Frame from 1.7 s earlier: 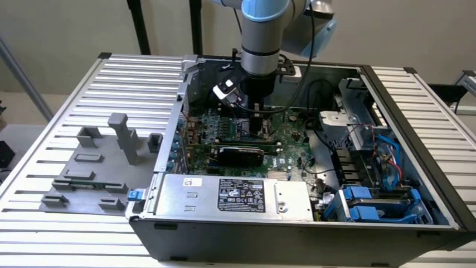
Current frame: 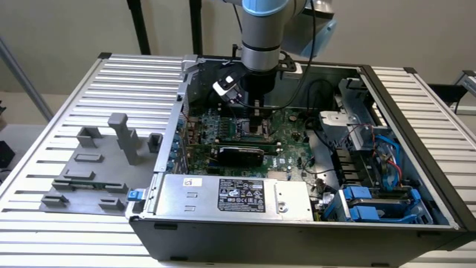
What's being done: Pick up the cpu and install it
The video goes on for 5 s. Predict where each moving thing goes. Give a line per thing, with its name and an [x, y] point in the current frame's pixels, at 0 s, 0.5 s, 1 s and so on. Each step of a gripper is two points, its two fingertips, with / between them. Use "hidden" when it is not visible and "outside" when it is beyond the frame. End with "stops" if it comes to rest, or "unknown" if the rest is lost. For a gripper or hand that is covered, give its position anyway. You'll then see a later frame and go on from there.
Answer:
gripper: [253, 131]/[253, 122] [253, 128]/[253, 124] [252, 126]/[252, 126] [252, 126]/[252, 126] [252, 126]/[252, 126] [252, 126]/[252, 126] [256, 125]/[256, 125] [262, 121]/[262, 121] [270, 117]/[270, 117] [279, 116]/[279, 116] [288, 112]/[288, 111]

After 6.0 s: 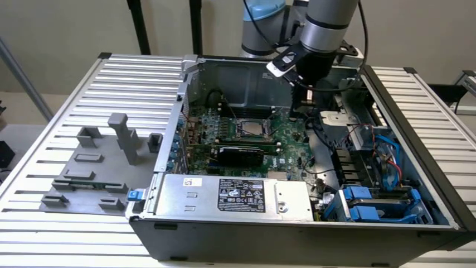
metal CPU socket load plate: [270, 124] [269, 123] [267, 122] [260, 125] [254, 129] stops
gripper: [294, 115]/[294, 115] [288, 117]/[288, 117] [280, 117]/[280, 117] [270, 117]/[270, 117] [260, 118]/[260, 117] [251, 118]/[251, 118] [242, 119]/[242, 119] [239, 121]/[239, 121] [239, 122]/[239, 122] [241, 125]/[241, 124] [240, 127]/[240, 127]

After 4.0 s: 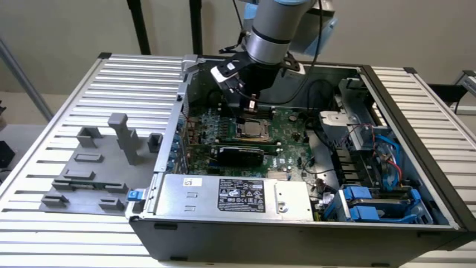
gripper: [239, 122]/[239, 122] [241, 125]/[241, 124] [240, 127]/[240, 127] [238, 129]/[238, 129] [238, 130]/[238, 130] [237, 131]/[237, 131] [237, 131]/[237, 131] [237, 130]/[237, 129] [231, 128]/[231, 128] [226, 128]/[226, 128] [226, 128]/[226, 128]

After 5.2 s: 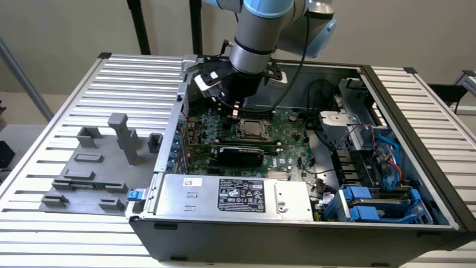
gripper: [226, 128]/[226, 128] [226, 128]/[226, 128] [225, 127]/[225, 127] [225, 124]/[225, 124] [223, 123]/[223, 122] [220, 122]/[220, 122] [216, 121]/[216, 120] [216, 118]/[216, 118] [216, 116]/[216, 115] [216, 113]/[216, 112] [216, 110]/[217, 110]

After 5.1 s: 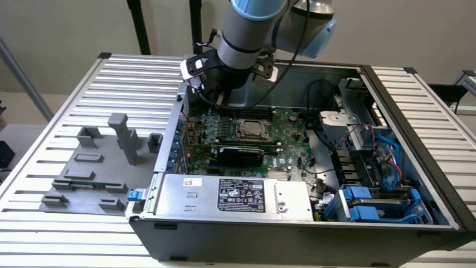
gripper: [217, 109]/[217, 109] [217, 108]/[218, 108] [219, 106]/[219, 106] [220, 105]/[220, 104] [221, 103]/[221, 103] [222, 102]/[222, 102] [224, 101]/[224, 101] [227, 100]/[227, 100] [233, 101]/[233, 101] [234, 103]/[234, 102] [236, 105]/[236, 105]

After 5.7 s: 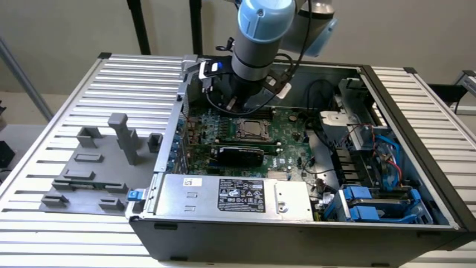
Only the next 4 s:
gripper: [238, 109]/[238, 109] [240, 111]/[241, 111] [241, 112]/[241, 112] [241, 112]/[241, 112] [242, 112]/[242, 112] [243, 112]/[243, 112] [244, 114]/[245, 114] stops

